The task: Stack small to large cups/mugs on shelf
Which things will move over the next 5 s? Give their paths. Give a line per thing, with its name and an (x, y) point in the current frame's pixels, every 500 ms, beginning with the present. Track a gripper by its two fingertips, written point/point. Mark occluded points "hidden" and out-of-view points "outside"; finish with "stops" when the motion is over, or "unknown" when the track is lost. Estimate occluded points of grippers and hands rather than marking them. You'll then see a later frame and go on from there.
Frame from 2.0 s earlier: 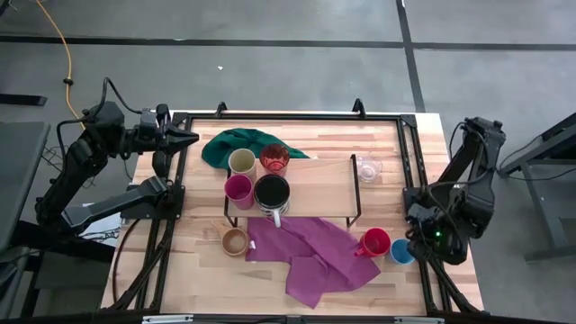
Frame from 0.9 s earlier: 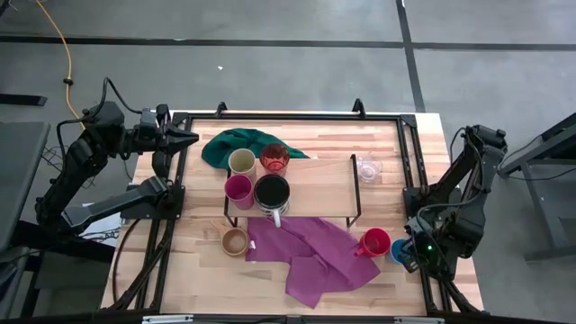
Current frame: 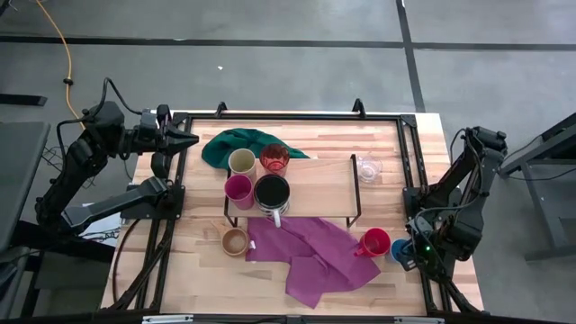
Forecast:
blue plastic cup: (400, 252) (400, 254) (398, 257) (393, 262) (383, 254) (366, 230) (349, 206) (335, 182) (322, 166) (313, 149) (315, 152)
robot's right gripper: (413, 257)/(418, 255) (410, 261)/(416, 259) (410, 262)/(415, 261) (411, 262)/(411, 262) (408, 263)/(408, 263) (389, 247)/(389, 247) (369, 205)/(369, 205) (353, 173)/(353, 173) (337, 157)/(337, 157) (326, 139)/(326, 139) (327, 142)/(327, 142)

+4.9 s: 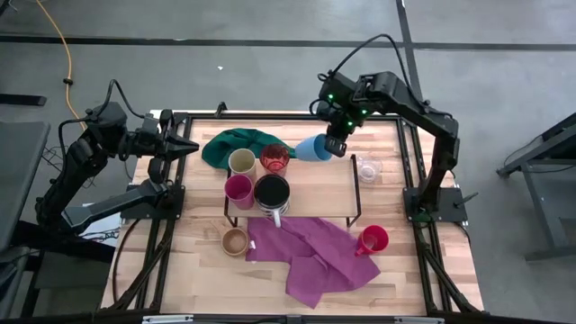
blue plastic cup: (314, 148) (317, 164) (316, 165) (313, 168) (311, 168) (311, 168) (311, 168) (310, 167) (304, 166) stops
robot's right gripper: (326, 139)/(326, 139) (327, 154)/(327, 154) (326, 156)/(326, 156) (323, 158)/(323, 158) (321, 158)/(321, 158) (321, 158)/(321, 158) (321, 158)/(321, 157) (316, 158)/(317, 156) (308, 156)/(309, 153) (308, 154)/(309, 151) (309, 131)/(310, 128)

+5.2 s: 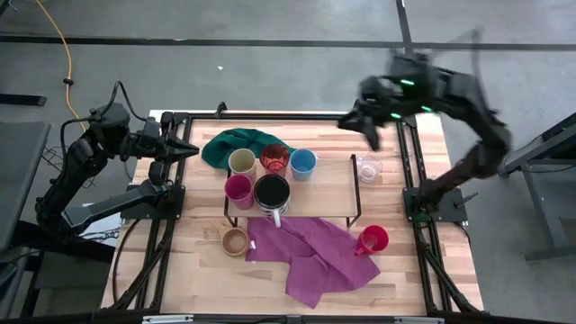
robot's right gripper: (336, 128)/(336, 125) (367, 164)/(367, 162) (379, 203)/(379, 202) (393, 226)/(394, 225) (392, 238)/(394, 236) (389, 240)/(392, 239) (384, 240)/(390, 238) (382, 238)/(388, 237) (384, 238)/(387, 237) (382, 237)/(382, 237) (373, 237)/(373, 237)

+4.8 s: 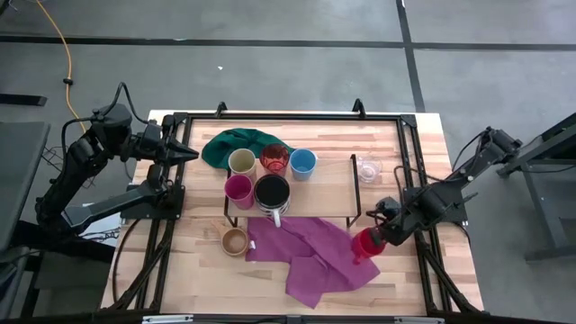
red mug: (368, 245) (352, 248) (344, 220) (339, 203) (327, 201) (318, 198) (313, 199) (309, 198) stops
robot's right gripper: (381, 237)/(381, 237) (365, 237)/(365, 237) (349, 212)/(349, 212) (352, 188)/(352, 188) (335, 186)/(335, 186) (326, 182)/(326, 182) (322, 184)/(322, 184) (318, 182)/(318, 182) (316, 184)/(316, 184) (316, 181)/(316, 181) (320, 180)/(320, 180)

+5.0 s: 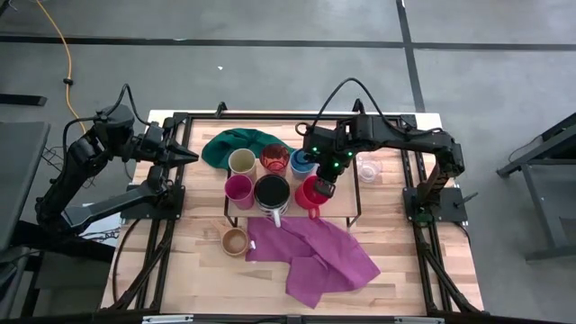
robot's left gripper: (198, 158)/(198, 159) (199, 158)/(198, 159) (198, 158)/(198, 159) (199, 158)/(198, 159) (199, 158)/(198, 159) (199, 158)/(198, 159) (199, 158)/(198, 159) (199, 156)/(198, 157) (187, 131)/(186, 133) (132, 121)/(131, 124) (143, 129)/(143, 132)
robot's right gripper: (320, 180)/(320, 180) (319, 182)/(319, 182) (318, 183)/(318, 182) (315, 182)/(316, 181) (315, 185)/(316, 183) (312, 185)/(313, 182) (311, 185)/(312, 182) (316, 164)/(317, 161) (365, 95)/(365, 91) (370, 97)/(370, 93) (379, 125)/(380, 122)

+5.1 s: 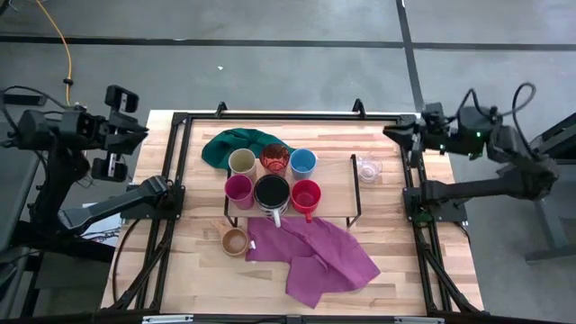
robot's left gripper: (147, 130)/(147, 133) (149, 140)/(149, 142) (137, 147)/(137, 149) (148, 149)/(149, 150) (150, 151)/(150, 152) (150, 153)/(151, 155) (150, 154)/(151, 156) (151, 158)/(151, 160) stops
robot's right gripper: (382, 130)/(383, 128) (386, 151)/(386, 150) (385, 155)/(386, 156) (392, 159)/(392, 159) (398, 164)/(399, 164) (390, 174)/(394, 174) (385, 173)/(389, 173) (383, 161)/(388, 162) (379, 161)/(384, 161) (378, 161)/(383, 161) (375, 170)/(380, 170)

